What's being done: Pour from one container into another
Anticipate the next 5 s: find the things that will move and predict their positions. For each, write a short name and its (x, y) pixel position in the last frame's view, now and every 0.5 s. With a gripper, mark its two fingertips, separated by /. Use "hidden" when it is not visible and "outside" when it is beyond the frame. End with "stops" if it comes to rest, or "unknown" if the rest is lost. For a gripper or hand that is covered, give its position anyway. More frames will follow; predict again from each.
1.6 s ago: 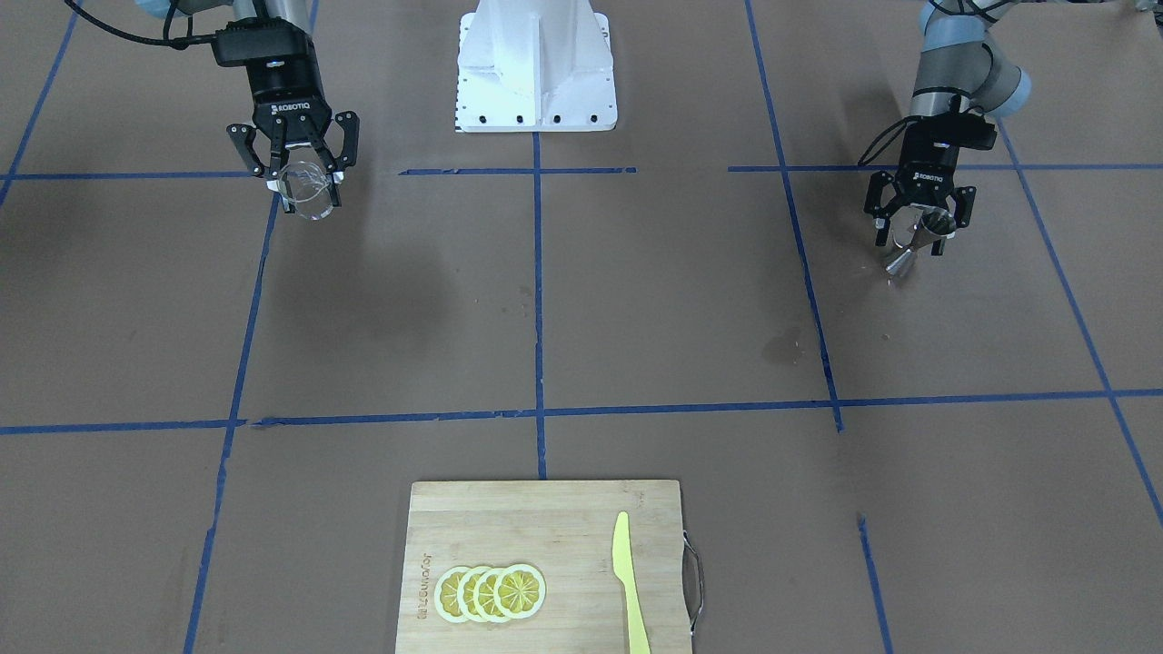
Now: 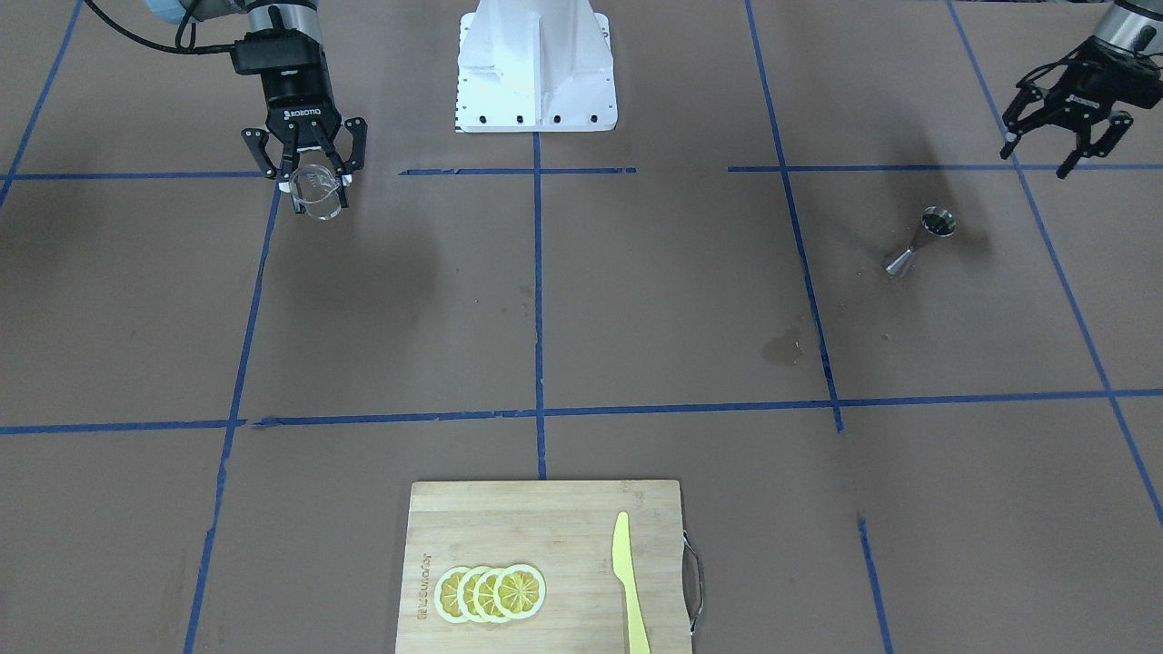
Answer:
clear glass measuring cup: (318, 193) (299, 202) (280, 211) (260, 220) (250, 228) (241, 236) (233, 243) stops
robot's left gripper: (1055, 177)/(1004, 160) outside/(1127, 215) outside outside outside outside outside stops
robot's right gripper: (342, 210)/(302, 215) (346, 212)/(308, 216) (327, 230)/(290, 233) (275, 244)/(239, 247) (255, 259)/(220, 261) (256, 262)/(222, 264) (256, 265)/(221, 266) (256, 265)/(221, 267) (253, 268)/(219, 269) (257, 267)/(215, 268) (261, 264)/(208, 265)

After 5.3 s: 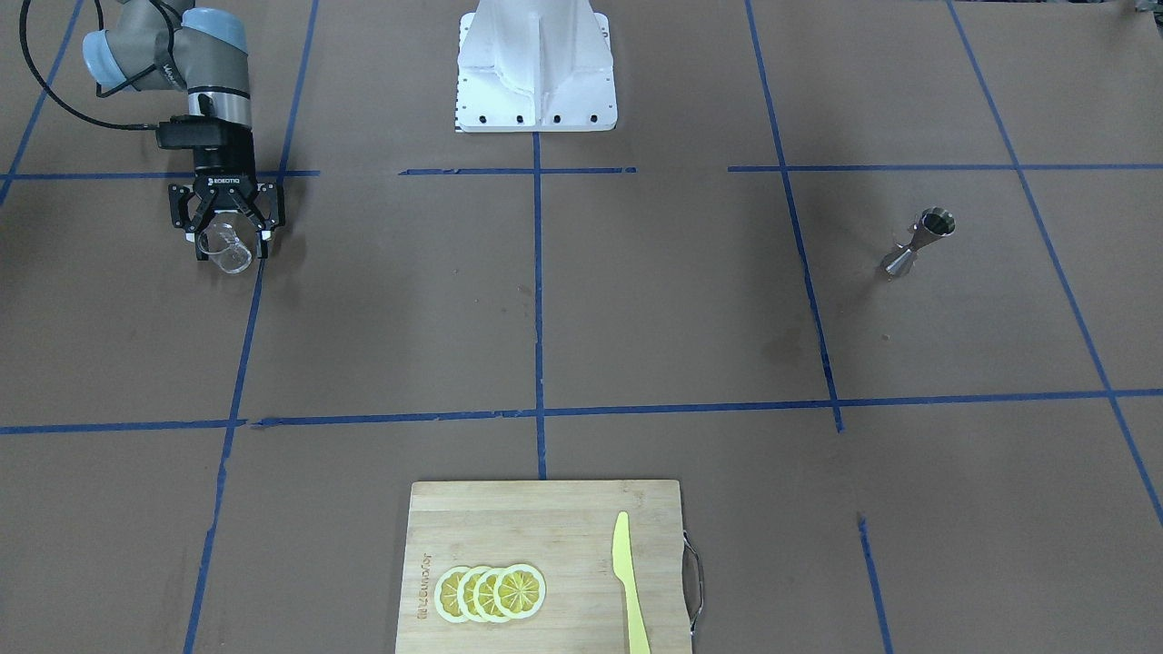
robot's left gripper: outside outside outside outside outside outside/(1161, 190) outside/(1160, 184) outside outside outside outside
robot's right gripper: (261, 262)/(206, 264) (257, 243)/(194, 248) (244, 202)/(183, 208) (209, 192)/(146, 197) (126, 187)/(58, 200) (35, 186)/outside outside outside outside outside outside

